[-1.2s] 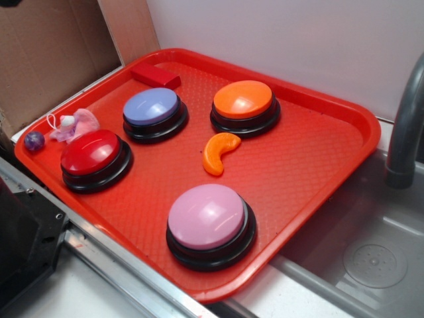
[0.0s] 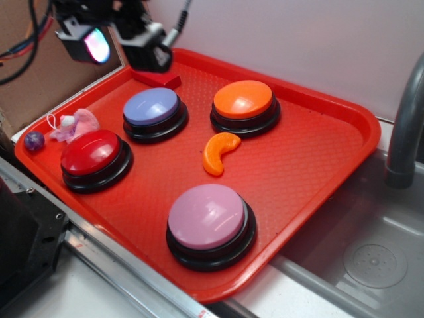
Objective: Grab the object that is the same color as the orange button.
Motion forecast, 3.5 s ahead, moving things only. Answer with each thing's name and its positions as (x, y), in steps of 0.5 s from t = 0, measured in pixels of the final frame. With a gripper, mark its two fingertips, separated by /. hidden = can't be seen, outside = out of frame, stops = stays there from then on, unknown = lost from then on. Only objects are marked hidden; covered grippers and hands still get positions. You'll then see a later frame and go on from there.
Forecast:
robot's right gripper: (100, 63)/(149, 67) (167, 108)/(216, 108) (189, 139)/(236, 140) (191, 155)/(239, 158) (194, 156)/(242, 160) (202, 154)/(251, 158) (208, 157)/(242, 157) (210, 157)/(237, 157)

